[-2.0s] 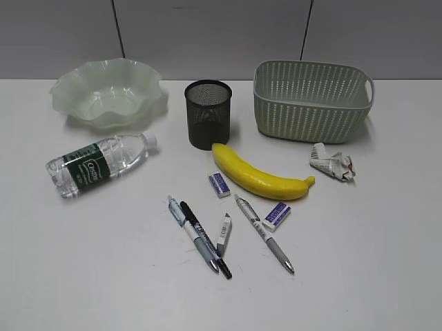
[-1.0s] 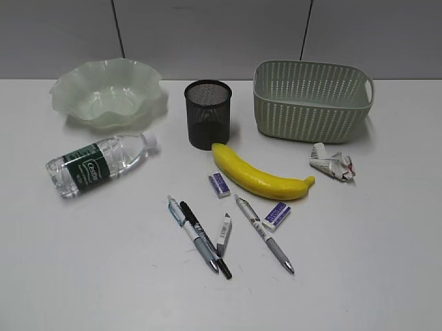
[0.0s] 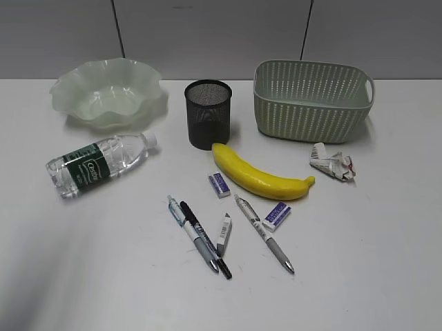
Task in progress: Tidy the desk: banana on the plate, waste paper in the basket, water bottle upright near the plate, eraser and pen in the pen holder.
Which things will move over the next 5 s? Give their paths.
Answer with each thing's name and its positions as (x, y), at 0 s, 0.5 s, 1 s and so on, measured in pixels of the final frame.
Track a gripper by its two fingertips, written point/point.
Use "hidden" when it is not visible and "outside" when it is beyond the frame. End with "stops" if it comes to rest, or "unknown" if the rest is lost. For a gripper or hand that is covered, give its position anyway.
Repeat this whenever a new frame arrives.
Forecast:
yellow banana: (260, 177) (260, 177) (260, 177) (261, 177) (261, 177) (261, 164) (268, 110) (160, 8) (77, 27) (97, 76) (97, 95)
pale green wavy plate: (106, 93) (106, 93) (106, 93) (106, 93) (106, 93) (106, 93) (106, 93) (106, 93) (106, 93) (101, 93) (94, 93)
purple and white eraser: (219, 185) (219, 185) (219, 185) (219, 185) (219, 185) (202, 201) (198, 205) stops
robot's left gripper: outside (128, 97)/(144, 105) (219, 126)/(228, 150) (258, 160)/(262, 193) (265, 169)/(269, 199) (272, 169)/(275, 187) (291, 110)/(296, 131) outside/(212, 10) (98, 13)/(113, 25) (117, 67)/(131, 76) (117, 76)/(132, 85)

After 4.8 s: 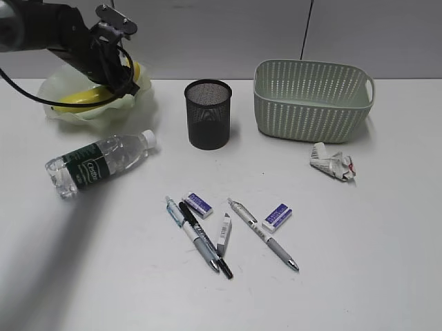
crumpled waste paper: (333, 163) (333, 163) (333, 163) (333, 163) (333, 163) (333, 163) (333, 163) (333, 163) (333, 163) (328, 115) (321, 57)
robot's left gripper: (116, 79)/(130, 89) (112, 37)/(129, 47) outside outside outside stops
robot's right gripper: outside outside outside outside outside outside outside (340, 143)/(365, 132) (327, 172)/(349, 161) (338, 173)/(341, 172) (321, 71)/(324, 70)

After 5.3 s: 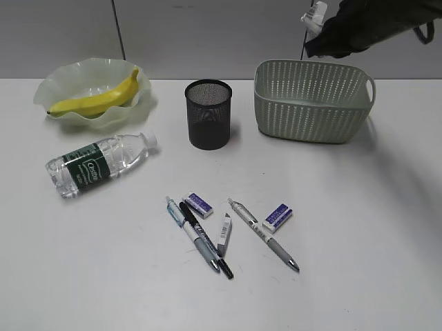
robot's left gripper: outside outside outside outside outside outside outside (14, 102)/(47, 114) (103, 118)/(125, 134) (103, 140)/(123, 161) (106, 136)/(125, 158)
robot's right gripper: (317, 51)/(320, 50) (296, 79)/(323, 72) (326, 78)/(360, 74) (403, 158)/outside outside outside stops

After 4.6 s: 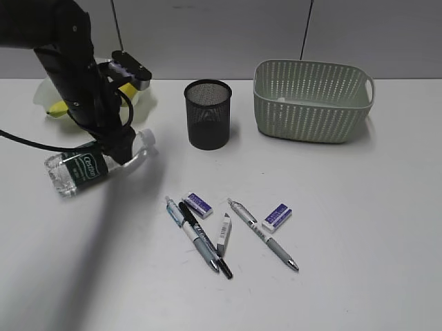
water bottle with green label: (99, 162) (95, 164) (92, 166) (92, 162) (97, 151) (101, 139) (75, 128) (48, 112) (70, 99) (100, 129) (101, 130)
robot's left gripper: (105, 139)/(124, 160) (104, 137)/(122, 159) (97, 147)/(114, 171) (95, 153)/(109, 176) (104, 161)/(119, 180) (110, 140)/(131, 153) (95, 113)/(123, 124) (19, 114)/(56, 112) (58, 95)/(90, 95) (91, 120)/(119, 121) (90, 118)/(121, 120)

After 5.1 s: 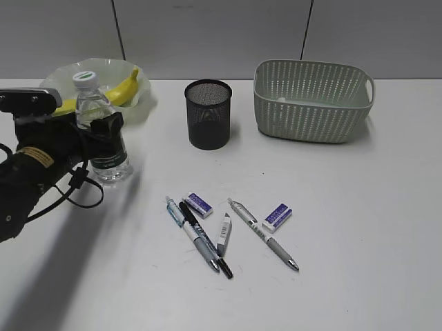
robot's left gripper: (88, 118)/(119, 119) (78, 87)/(111, 88) (87, 113)/(120, 116) (82, 89)/(119, 94) (35, 57)/(77, 59) outside outside stops
robot's right gripper: outside outside outside outside outside outside outside outside (417, 213)/outside (303, 196)/(326, 186) (262, 233)/(280, 223)

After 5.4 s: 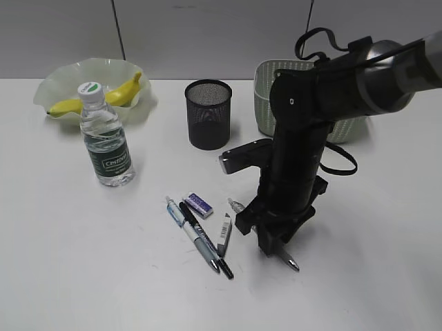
white and grey pen: (263, 234) (246, 184) (226, 119) (201, 35) (194, 47) (197, 76) (200, 105) stops
robot's right gripper: (264, 249)/(281, 239) (268, 234)/(274, 231) (229, 136)/(236, 134) (194, 29)/(201, 27) (193, 66)/(198, 64) (199, 79)/(206, 76) (194, 73)/(216, 67) (224, 69)/(248, 59) (331, 125)/(361, 109) outside outside

